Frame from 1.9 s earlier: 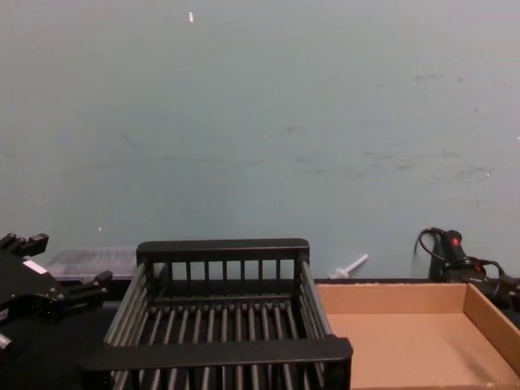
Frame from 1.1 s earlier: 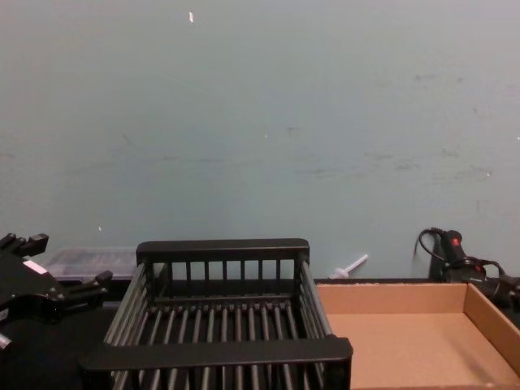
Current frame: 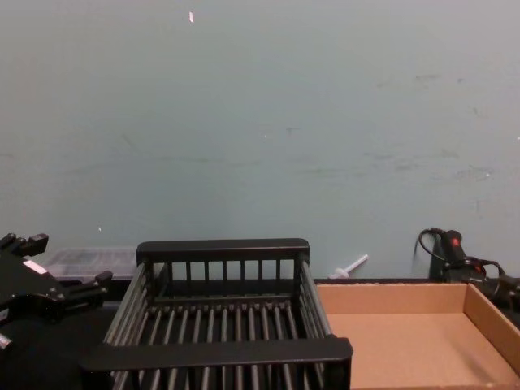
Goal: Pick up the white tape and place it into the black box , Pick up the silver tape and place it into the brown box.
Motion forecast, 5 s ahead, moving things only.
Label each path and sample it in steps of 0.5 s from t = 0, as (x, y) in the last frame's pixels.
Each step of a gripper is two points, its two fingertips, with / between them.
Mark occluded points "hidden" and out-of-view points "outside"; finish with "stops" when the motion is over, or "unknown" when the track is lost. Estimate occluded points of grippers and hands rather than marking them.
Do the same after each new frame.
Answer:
robot's right gripper: (505, 274)/outside (507, 276)/outside (517, 307)/outside (518, 367)/outside outside outside outside outside outside outside outside

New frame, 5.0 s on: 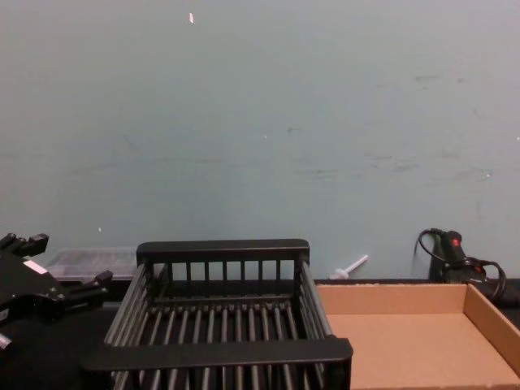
white tape roll: hidden hidden hidden hidden (427, 269) (343, 256) (275, 263) (254, 285) (262, 324) (264, 337) (264, 341)
robot's right gripper: outside outside outside outside (452, 232)/(458, 228) (365, 207)/(370, 204) (299, 225)/(304, 221) (276, 251)/(282, 248) (273, 252)/(285, 244) (260, 259)/(295, 236) (254, 261)/(304, 230)

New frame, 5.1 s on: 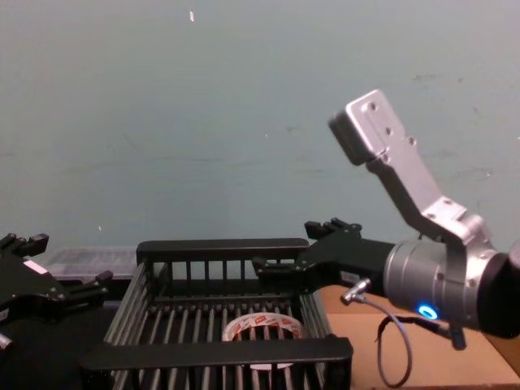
robot's right gripper: (259, 256)/(309, 226) (325, 238)/(378, 213) (414, 285)/(470, 258) (433, 384)/(489, 349) outside outside outside outside outside outside outside

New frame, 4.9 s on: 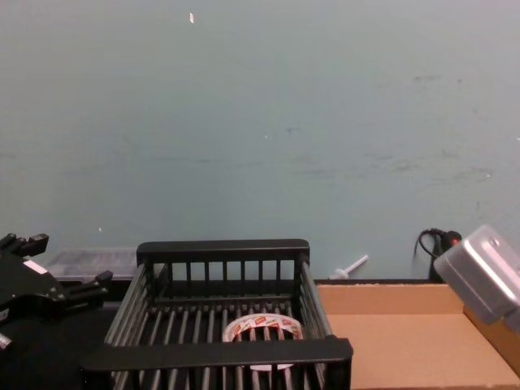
silver tape roll: hidden hidden hidden hidden (460, 302) (426, 273) (406, 296) (404, 321) (405, 331) stops
robot's right gripper: outside outside outside (486, 359)/(496, 352) (468, 275)/(478, 271) (434, 245)/(443, 242) (414, 277)/(423, 276) (411, 282)/(420, 280) (399, 284)/(428, 277) (389, 286)/(439, 275) (395, 273)/(446, 262)

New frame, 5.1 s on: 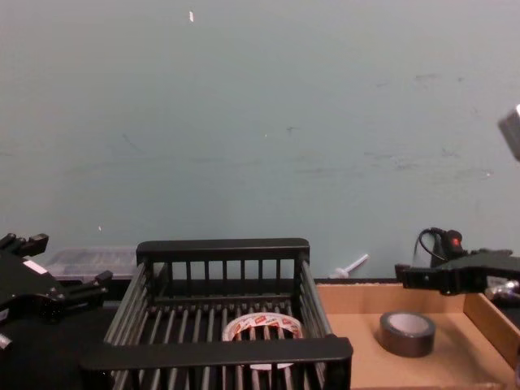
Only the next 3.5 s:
robot's right gripper: (402, 264)/(454, 253) (434, 245)/(493, 229) (438, 249)/(498, 232) stops

